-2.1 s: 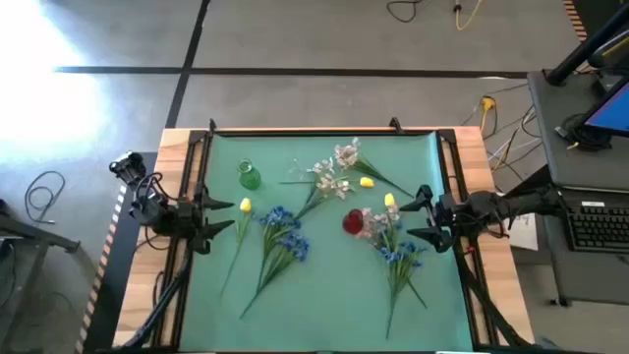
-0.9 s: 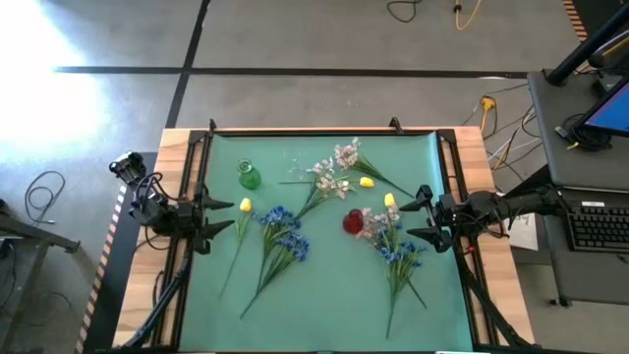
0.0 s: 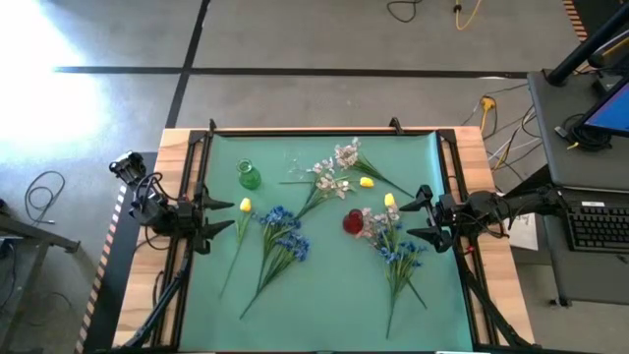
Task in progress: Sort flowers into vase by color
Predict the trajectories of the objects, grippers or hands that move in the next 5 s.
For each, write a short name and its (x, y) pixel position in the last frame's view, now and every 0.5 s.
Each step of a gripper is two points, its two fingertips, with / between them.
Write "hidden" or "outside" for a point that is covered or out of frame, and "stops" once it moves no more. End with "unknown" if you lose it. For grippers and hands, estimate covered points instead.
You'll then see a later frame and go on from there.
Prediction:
robot's left gripper: (233, 206)/(234, 221) (233, 206)/(234, 221) (225, 195)/(222, 206) (222, 192)/(218, 202) (223, 193)/(220, 203) (232, 194)/(233, 205) (237, 197)/(241, 210) (236, 193)/(241, 204) (235, 190)/(241, 202) stops
robot's right gripper: (403, 233)/(397, 213) (403, 233)/(397, 213) (404, 223)/(397, 209) (393, 221)/(392, 209) (390, 208)/(398, 195) (379, 190)/(391, 178) (371, 171)/(385, 160) (363, 172)/(375, 160) (361, 171)/(373, 160) (360, 174)/(369, 165) (360, 170)/(363, 167)

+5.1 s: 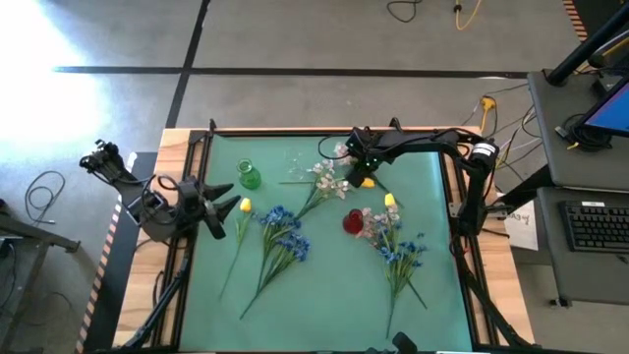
pale pink flower bunch: (358, 165) (359, 160) (347, 115) (339, 107) (332, 100) (321, 104) (315, 114) (311, 125) (308, 134) (304, 141) (306, 142)
robot's left gripper: (234, 186)/(240, 197) (234, 186)/(240, 197) (235, 188)/(242, 199) (237, 189)/(243, 200) (237, 189)/(243, 200) (237, 190)/(244, 201) (238, 190)/(244, 201) (238, 190)/(244, 201) (238, 190)/(244, 201) (239, 192)/(245, 203) (246, 203)/(252, 214)
robot's right gripper: (360, 169)/(362, 167) (361, 163)/(362, 163) (344, 122)/(344, 122) (333, 108)/(333, 108) (319, 108)/(319, 107) (310, 114)/(311, 113) (304, 119)/(305, 118) (301, 127)/(304, 120) (298, 144)/(304, 132) (307, 152)/(315, 136) (325, 162)/(334, 147)

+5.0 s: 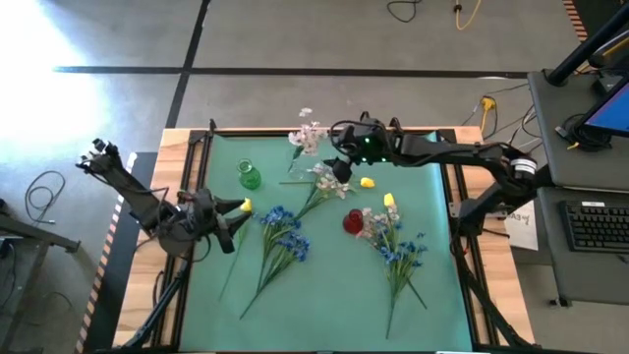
blue flower bunch: (273, 233) (273, 233) (273, 233) (273, 233) (273, 233) (274, 234) (273, 233) (271, 207) (269, 182) (267, 171) (262, 163)
pale pink flower bunch: (320, 191) (320, 191) (320, 191) (320, 191) (320, 191) (321, 191) (321, 193) (310, 198) (310, 201) (318, 200) (318, 200)
robot's left gripper: (246, 203)/(252, 214) (260, 235)/(266, 244) (262, 255)/(270, 262) (257, 248)/(267, 256) (261, 248)/(272, 256) (265, 251)/(269, 254) (261, 248)/(261, 248) (257, 228)/(257, 228) (256, 204)/(256, 204) (252, 185)/(252, 185) (261, 179)/(261, 179)
robot's right gripper: (325, 162)/(334, 147) (339, 191)/(346, 175) (340, 206)/(344, 189) (340, 213)/(344, 196) (341, 214)/(344, 196) (341, 214)/(344, 196) (341, 214)/(344, 196) (342, 217)/(345, 199) (345, 220)/(348, 202) (343, 223)/(345, 205) (342, 226)/(343, 207)

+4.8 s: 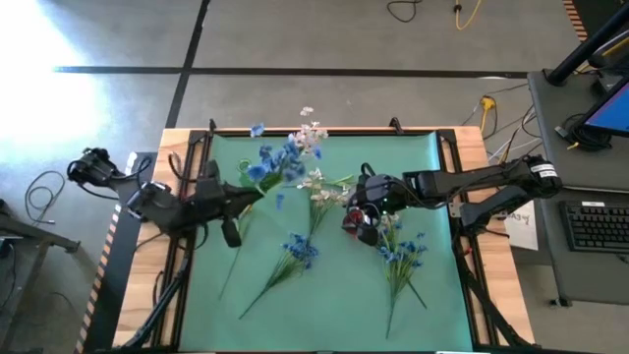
blue flower bunch: (268, 174) (254, 147) (240, 125) (242, 121) (245, 121) (246, 121) (254, 133) (253, 142) (248, 148) stops
robot's left gripper: (263, 190)/(263, 190) (253, 155)/(253, 155) (242, 138)/(242, 138) (247, 137)/(247, 137) (248, 135)/(248, 135) (249, 137)/(250, 137) (248, 138)/(253, 142) (246, 142)/(252, 148) (241, 155)/(247, 161) (235, 181)/(240, 185) (215, 191)/(220, 195)

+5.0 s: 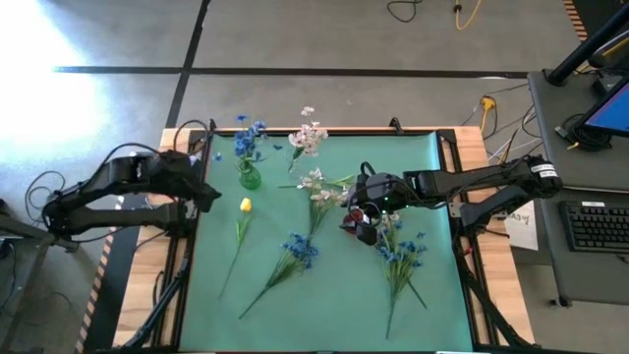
blue flower bunch: (286, 266) (286, 266) (286, 266) (286, 266) (286, 266) (286, 266) (286, 266) (286, 266) (281, 264) (270, 255) (270, 255)
robot's left gripper: (215, 191)/(220, 195) (238, 203)/(241, 208) (254, 238)/(257, 245) (266, 250)/(269, 258) (292, 236)/(296, 245) (313, 233)/(317, 242) (313, 218)/(319, 227) (310, 218)/(318, 228) (313, 220)/(315, 223) (312, 217)/(312, 217) (306, 208)/(306, 208)
robot's right gripper: (340, 226)/(341, 208) (360, 229)/(363, 212) (376, 254)/(380, 239) (399, 272)/(409, 259) (398, 275)/(409, 261) (394, 269)/(402, 252) (392, 269)/(400, 252) (391, 269)/(400, 252) (391, 269)/(400, 252) (391, 269)/(399, 252) (388, 266)/(395, 248)

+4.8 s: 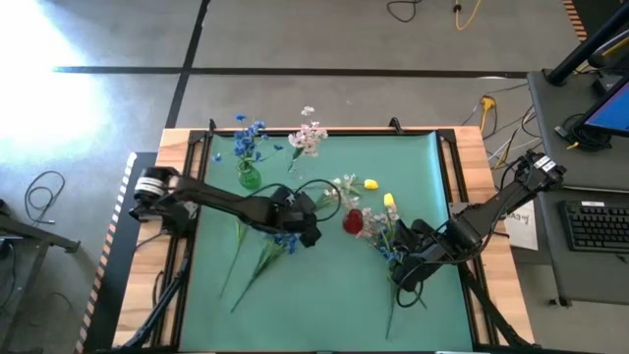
pale pink flower bunch: (329, 200) (333, 196) (336, 203) (343, 208) (351, 212) (354, 214) (354, 208) (344, 179) (319, 145) (293, 119) (291, 110)
robot's left gripper: (308, 211)/(308, 211) (307, 205)/(307, 205) (318, 214)/(318, 214) (320, 221)/(320, 221) (335, 223)/(335, 223) (345, 222)/(345, 222) (341, 219)/(341, 230) (292, 219)/(293, 231) (265, 205)/(268, 216) (252, 195)/(254, 206) (250, 195)/(253, 206)
robot's right gripper: (390, 268)/(398, 251) (379, 263)/(385, 244) (355, 254)/(360, 231) (334, 231)/(337, 207) (331, 233)/(332, 208) (331, 226)/(332, 213) (333, 219)/(333, 218) (327, 187)/(327, 187) (291, 158)/(291, 158) (277, 125)/(277, 125) (279, 111)/(279, 110)

